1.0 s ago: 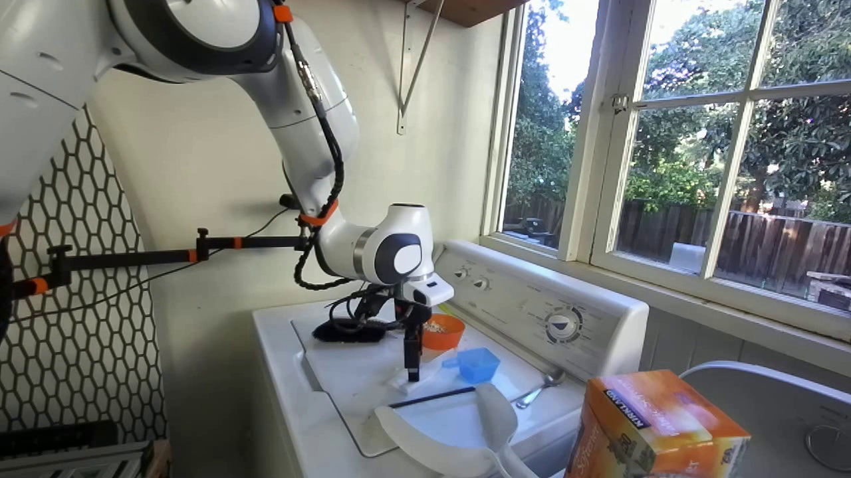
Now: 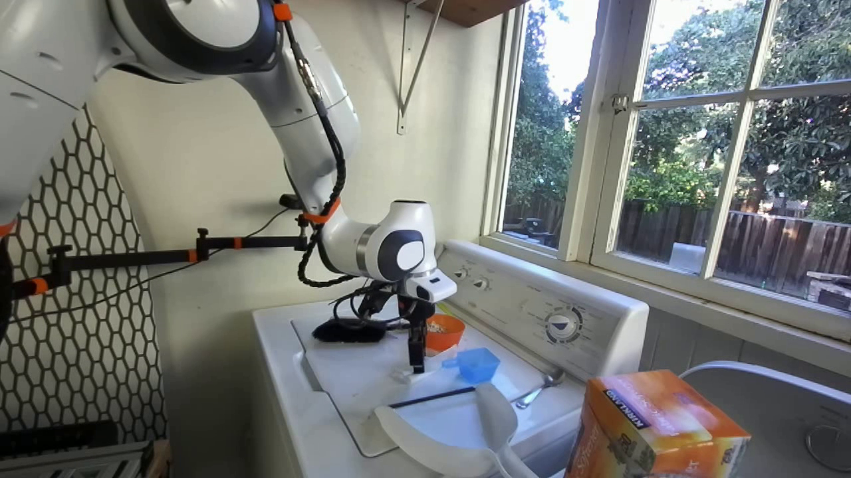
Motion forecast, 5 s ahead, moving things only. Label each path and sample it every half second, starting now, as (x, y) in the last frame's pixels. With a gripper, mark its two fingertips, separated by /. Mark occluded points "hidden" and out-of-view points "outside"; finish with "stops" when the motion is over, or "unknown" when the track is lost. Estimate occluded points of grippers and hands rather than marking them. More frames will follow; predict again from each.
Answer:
white paper tissue: (414, 373) (419, 369) (425, 365) (428, 360) (431, 354) (434, 347) (439, 348) (443, 356) (440, 378) (446, 396) (453, 413)
gripper: (420, 373)/(421, 359) (422, 368)/(423, 362) (423, 365)/(423, 364) (426, 365)/(426, 364) (430, 355)/(430, 354) (434, 345)/(434, 344) (434, 348)/(434, 347) (434, 360)/(435, 359) (423, 380)/(425, 379) (429, 399)/(430, 398) (434, 400)/(438, 398)

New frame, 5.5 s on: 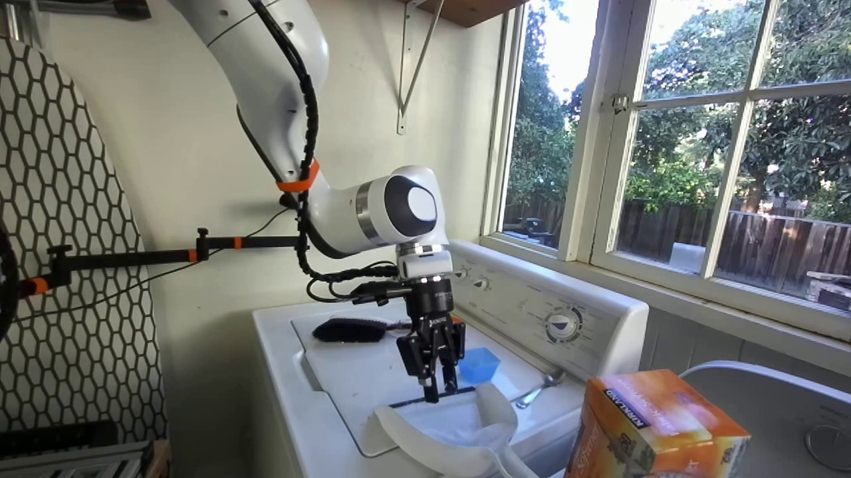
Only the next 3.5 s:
gripper: (435, 402)/(451, 392) (436, 398)/(459, 385) (446, 391)/(460, 382) (443, 381)/(465, 368) (449, 360)/(472, 340) (458, 334)/(465, 311) (445, 313)/(437, 292) (448, 289)/(426, 275)

